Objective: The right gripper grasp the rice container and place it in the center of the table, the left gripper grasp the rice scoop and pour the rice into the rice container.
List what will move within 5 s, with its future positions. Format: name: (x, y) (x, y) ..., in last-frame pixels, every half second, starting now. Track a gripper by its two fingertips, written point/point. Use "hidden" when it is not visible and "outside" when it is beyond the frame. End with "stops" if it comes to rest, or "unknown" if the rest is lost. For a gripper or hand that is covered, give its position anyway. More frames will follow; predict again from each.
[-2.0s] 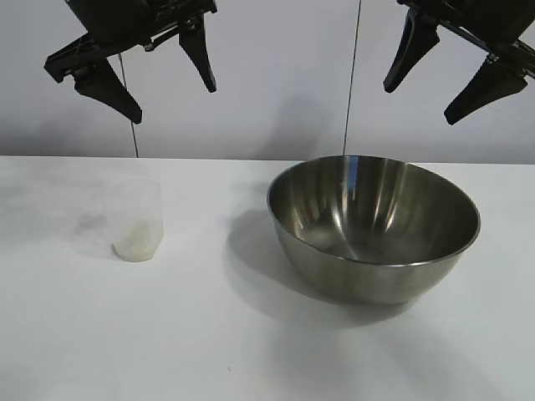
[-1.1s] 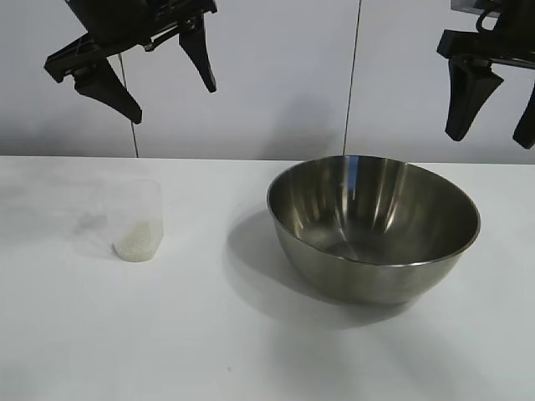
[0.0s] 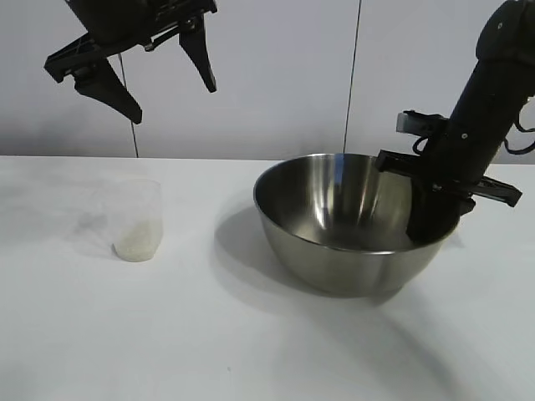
stainless steel bowl: (357, 224) (338, 201) (273, 212) (257, 225) stops
robot's left gripper: (159, 115)/(207, 94) (159, 115)/(207, 93) (160, 115)/(207, 93) (160, 114)/(207, 93) (160, 114)/(207, 92) (161, 113)/(207, 91) (161, 112)/(208, 91) (163, 109)/(209, 87) (153, 125)/(202, 105) (92, 89)/(138, 83) (58, 35)/(103, 25)
robot's right gripper: (416, 243)/(419, 244) (406, 230)/(407, 230) (344, 236)/(345, 237) (329, 237)/(338, 239) (326, 231)/(366, 240) (391, 102)/(429, 115) (416, 64)/(456, 79) (415, 64)/(455, 79) (415, 64)/(454, 79) (398, 75)/(437, 89) (400, 76)/(440, 90)

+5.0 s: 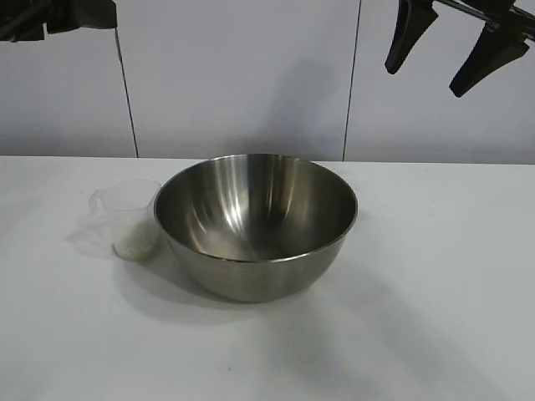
clear plastic measuring cup: (132, 220) (132, 220) (132, 220) (132, 220) (132, 220) (132, 220) (132, 220) (126, 215) (115, 206) (121, 132) (218, 143)
robot's left gripper: (57, 31)/(101, 22) (49, 129)/(92, 130) (16, 227)/(60, 230) (44, 248)/(86, 253) (35, 245)/(75, 250) (56, 248)/(91, 256) (67, 226)/(102, 232) (76, 211)/(108, 215) (92, 211)/(93, 211) (93, 117)/(93, 118) (207, 109)/(208, 110)

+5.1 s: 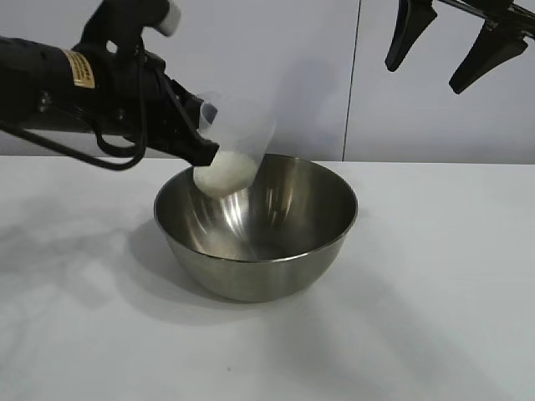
clear plastic measuring cup: (234, 145) (212, 148) (216, 139) (228, 154) (201, 116) (164, 61) (128, 63) (92, 142) (101, 195) (106, 216) (103, 221)
robot's left gripper: (213, 119)/(214, 119) (223, 99)/(223, 100) (229, 73)/(229, 73) (257, 109)/(257, 109) (219, 63)/(218, 63) (139, 56)/(140, 56) (124, 80)/(125, 80) (86, 126)/(86, 126) (100, 190)/(100, 191) (104, 201)/(104, 202) (95, 206)/(95, 206)
robot's right gripper: (400, 74)/(439, 87) (399, 73)/(438, 86) (395, 70)/(433, 85) (394, 69)/(433, 84) (394, 69)/(433, 84) (394, 69)/(432, 84) stops

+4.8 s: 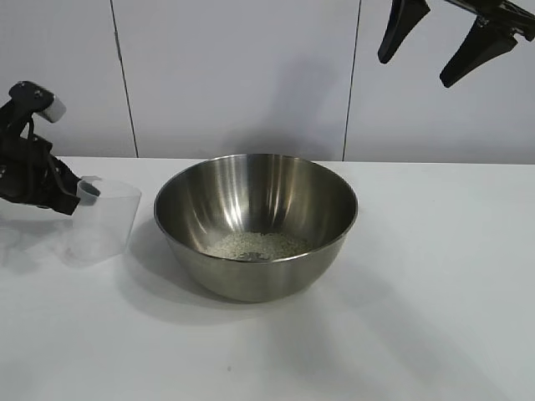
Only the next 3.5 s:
robot's left gripper: (98, 204)/(98, 205) (89, 197)/(97, 203) (47, 196)/(62, 203) (29, 152)/(66, 139) (113, 59)/(148, 41) (119, 61)/(166, 47) (157, 89)/(203, 66) (158, 89)/(204, 66)
robot's right gripper: (392, 66)/(430, 80) (392, 65)/(429, 80) (391, 64)/(429, 78) (391, 64)/(429, 78) (391, 64)/(428, 79) (379, 63)/(416, 81) (349, 66)/(387, 85) (349, 66)/(387, 85)

